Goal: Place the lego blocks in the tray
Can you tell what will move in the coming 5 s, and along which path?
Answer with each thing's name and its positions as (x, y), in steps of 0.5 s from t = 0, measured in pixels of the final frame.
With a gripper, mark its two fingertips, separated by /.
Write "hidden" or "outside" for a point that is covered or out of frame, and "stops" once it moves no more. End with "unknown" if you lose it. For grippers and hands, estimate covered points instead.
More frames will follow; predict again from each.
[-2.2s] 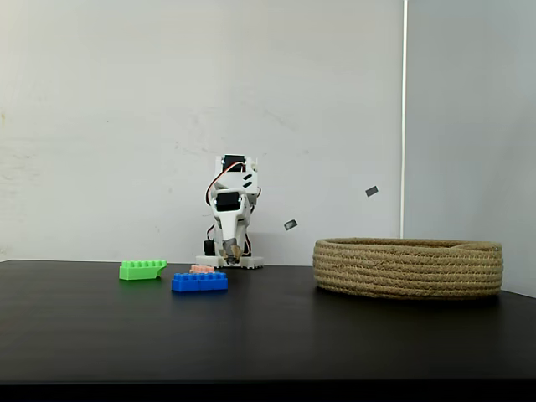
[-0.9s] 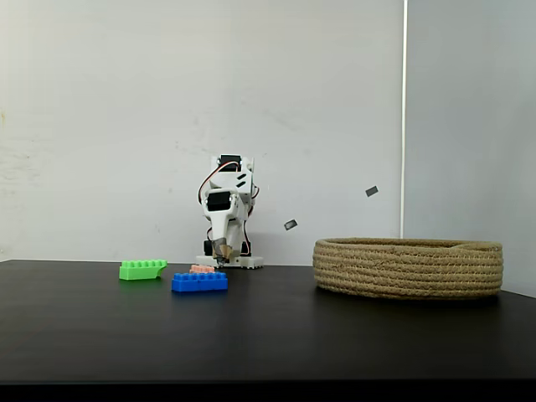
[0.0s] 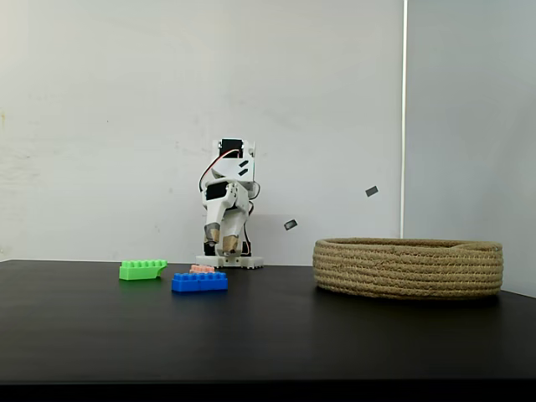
pink lego block: (202, 271) (202, 271) (202, 271) (208, 261) (266, 211) (338, 195) hidden hidden hidden hidden hidden
gripper: (229, 253)/(215, 242) (230, 266)/(197, 254) (215, 286)/(175, 282) (207, 286)/(198, 284) (281, 212)/(274, 208) (353, 182)/(348, 174) (357, 202)/(339, 180) (249, 218)/(214, 193) (199, 251)/(203, 222) (150, 280)/(171, 273) (182, 294)/(207, 294)

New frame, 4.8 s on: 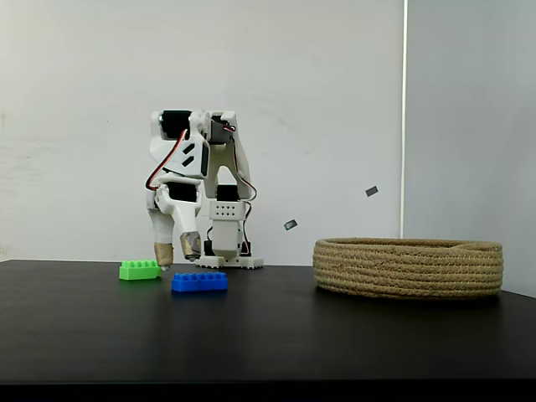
blue lego block: (199, 282) (199, 282) (209, 276) (289, 209) hidden hidden hidden hidden hidden hidden hidden
green lego block: (142, 270) (142, 270) (142, 270) (142, 270) (142, 270) (142, 270) (142, 270) (142, 270) (142, 270) (137, 269) (127, 268)
gripper: (170, 285)/(194, 279) (184, 306)/(204, 307) (202, 301)/(206, 303) (269, 221)/(262, 217) (370, 204)/(369, 198) (333, 223)/(328, 207) (213, 223)/(216, 198) (149, 244)/(163, 238) (145, 271)/(175, 275) (135, 284)/(161, 289) (127, 296)/(140, 298)

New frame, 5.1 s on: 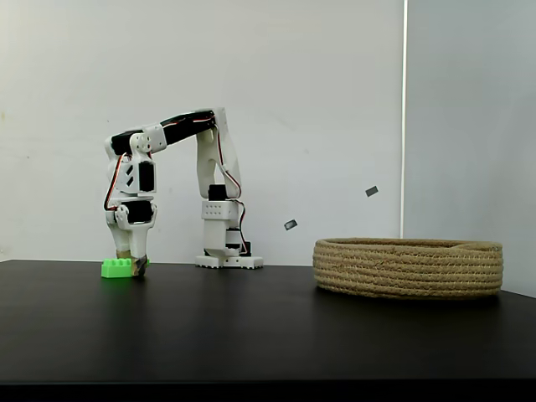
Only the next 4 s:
green lego block: (125, 268) (169, 253) (276, 188) (329, 177) hidden hidden hidden hidden hidden
gripper: (128, 295)/(134, 297) (177, 275)/(178, 277) (283, 207)/(282, 203) (347, 170)/(343, 160) (342, 181)/(321, 146) (238, 208)/(231, 195) (226, 244)/(226, 244) (234, 239)/(234, 239) (234, 239)/(234, 239)

